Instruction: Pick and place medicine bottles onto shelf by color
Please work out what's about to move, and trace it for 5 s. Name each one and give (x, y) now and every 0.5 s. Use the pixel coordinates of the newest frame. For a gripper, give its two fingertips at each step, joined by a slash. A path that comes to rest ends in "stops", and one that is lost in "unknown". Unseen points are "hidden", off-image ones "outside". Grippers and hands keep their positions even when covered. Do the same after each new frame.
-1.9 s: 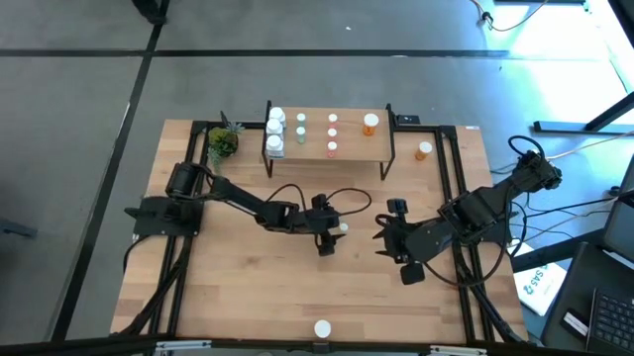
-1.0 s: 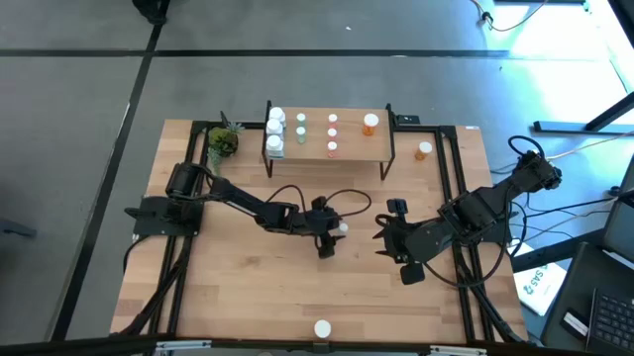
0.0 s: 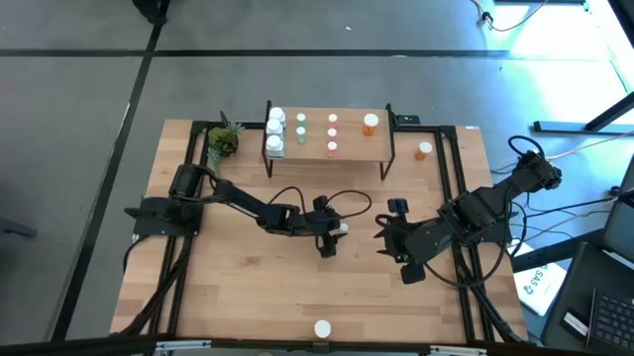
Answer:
small green bottle with white cap: (343, 228) (343, 228) (340, 223) (325, 199) (309, 168) (301, 155) (300, 152) stops
robot's left gripper: (344, 219)/(346, 234) (344, 222)/(345, 231) (345, 225)/(346, 231) (332, 201)/(334, 208) (309, 163)/(313, 169) (299, 150)/(304, 154) (301, 149)/(306, 153) (300, 145)/(305, 149) stops
robot's right gripper: (378, 252)/(376, 239) (378, 252)/(376, 239) (379, 252)/(376, 239) (379, 252)/(376, 238) (376, 249)/(374, 236) (373, 239)/(372, 225) stops

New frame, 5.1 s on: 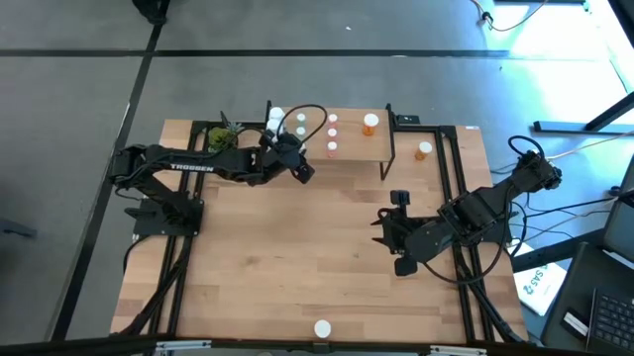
robot's left gripper: (299, 144)/(306, 150) (300, 141)/(307, 148) (300, 140)/(307, 147) (304, 135)/(311, 143) (311, 166)/(316, 177) (308, 247)/(306, 260) (312, 282)/(309, 294) (310, 290)/(306, 303) (301, 282)/(299, 295) (293, 275)/(292, 288) (288, 271)/(287, 284)
robot's right gripper: (373, 239)/(372, 225) (373, 239)/(372, 225) (373, 239)/(372, 225) (373, 239)/(372, 225) (376, 238)/(375, 225) (384, 259)/(382, 245) (386, 280)/(380, 267) (376, 293)/(370, 281) (357, 291)/(350, 279) (343, 301)/(335, 291) (339, 306)/(330, 296)

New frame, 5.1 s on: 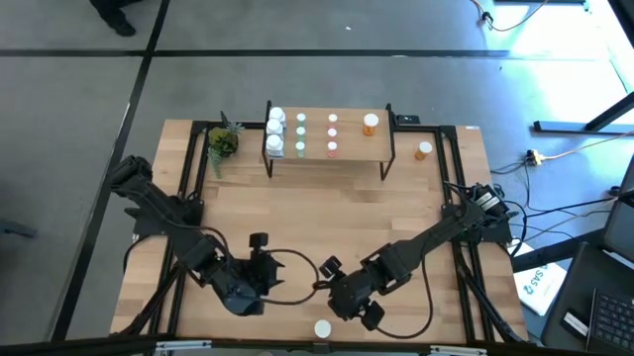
robot's right gripper: (339, 307)/(331, 296) (341, 310)/(332, 300) (340, 313)/(331, 304) (337, 315)/(328, 306) (330, 320)/(321, 310) (337, 327)/(325, 320) (337, 328)/(317, 316) (334, 325)/(314, 315) (331, 330)/(311, 320) stops

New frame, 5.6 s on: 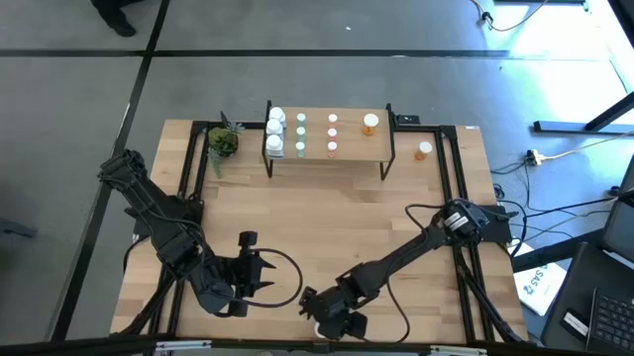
orange bottle with wide white cap: (322, 328) (322, 328) (322, 328) (321, 329) (319, 326) hidden hidden (306, 313) stops
robot's right gripper: (334, 333)/(309, 319) (333, 334)/(309, 319) (332, 333)/(311, 320) (328, 331)/(315, 324) (326, 327)/(314, 319) (328, 316)/(318, 306) (326, 309)/(317, 300) (323, 305)/(316, 295) (330, 316)/(321, 305) (316, 331)/(306, 319) (316, 332)/(301, 314)

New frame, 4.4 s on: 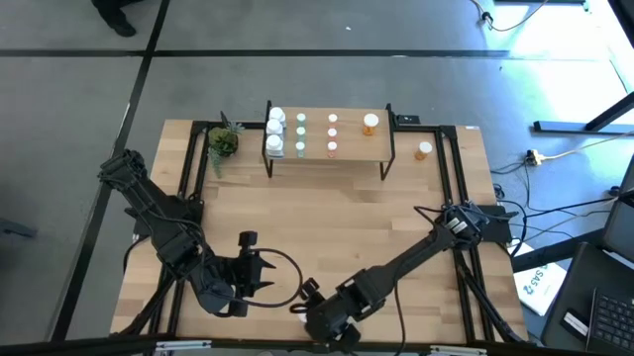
robot's right gripper: (318, 329)/(308, 316) (316, 332)/(303, 317) (313, 330)/(297, 308) (312, 326)/(297, 305) (312, 325)/(299, 304) (312, 326)/(299, 305) (311, 323)/(302, 310) stops

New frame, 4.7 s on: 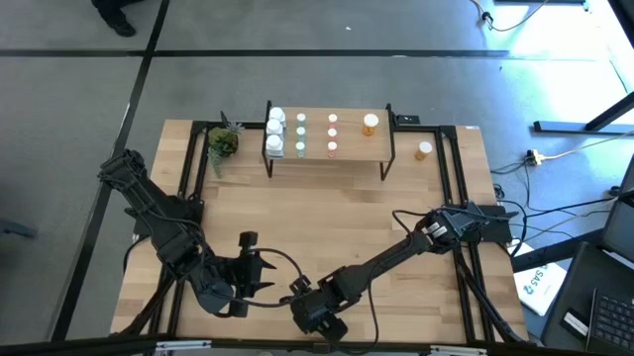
robot's left gripper: (275, 270)/(274, 283) (275, 270)/(274, 283) (275, 270)/(274, 283) (281, 258)/(281, 270) (288, 240)/(290, 252) (290, 225)/(293, 236) (293, 210)/(297, 221) stops
robot's right gripper: (312, 325)/(302, 312) (317, 322)/(306, 309) (325, 314)/(315, 299) (337, 275)/(331, 257) (348, 221)/(346, 203) (360, 177)/(361, 161) (363, 153)/(367, 138) (363, 143)/(370, 130) stops

